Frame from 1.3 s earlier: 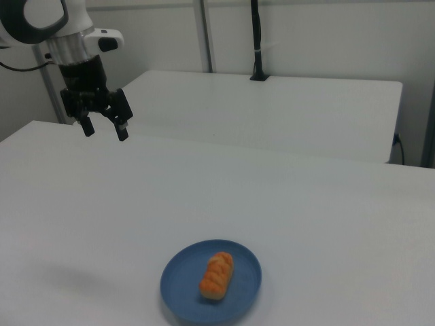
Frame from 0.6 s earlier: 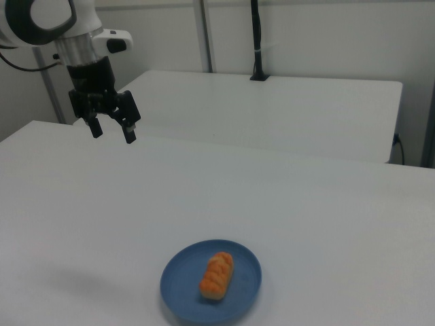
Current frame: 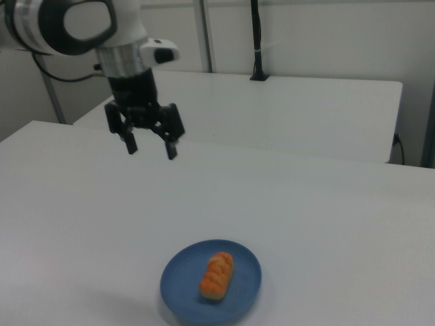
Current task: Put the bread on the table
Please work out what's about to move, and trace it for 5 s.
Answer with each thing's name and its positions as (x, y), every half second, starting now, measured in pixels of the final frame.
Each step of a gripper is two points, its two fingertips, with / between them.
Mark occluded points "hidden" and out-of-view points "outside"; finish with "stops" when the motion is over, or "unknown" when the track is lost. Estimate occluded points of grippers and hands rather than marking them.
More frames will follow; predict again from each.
golden bread loaf: (217, 276) (217, 276) (217, 276) (217, 276) (217, 276) (217, 276) (213, 266) (208, 251) (203, 236) (167, 228) (121, 222)
gripper: (173, 158)/(137, 154) (214, 188)/(176, 182) (228, 230)/(191, 223) (235, 259)/(197, 254) (236, 279)/(199, 273) (231, 286)/(207, 282) (227, 283)/(212, 280) (221, 269)/(212, 267) (211, 246)/(201, 244) (182, 228)/(172, 226) (126, 222)/(118, 221)

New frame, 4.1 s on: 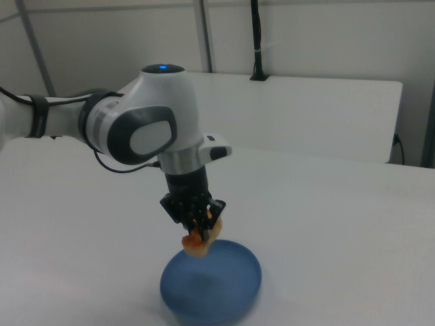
golden bread loaf: (202, 233) (156, 227) (110, 220) (76, 222) (58, 234) (41, 246) stops
gripper: (207, 242)/(197, 240) (170, 224)/(161, 222) (114, 222)/(105, 221) (73, 231)/(65, 231) (48, 245)/(40, 245) (46, 251)/(32, 250) (51, 247)/(24, 245) (58, 204)/(33, 201) (104, 161)/(75, 159) (147, 154)/(117, 149) (152, 151)/(121, 145)

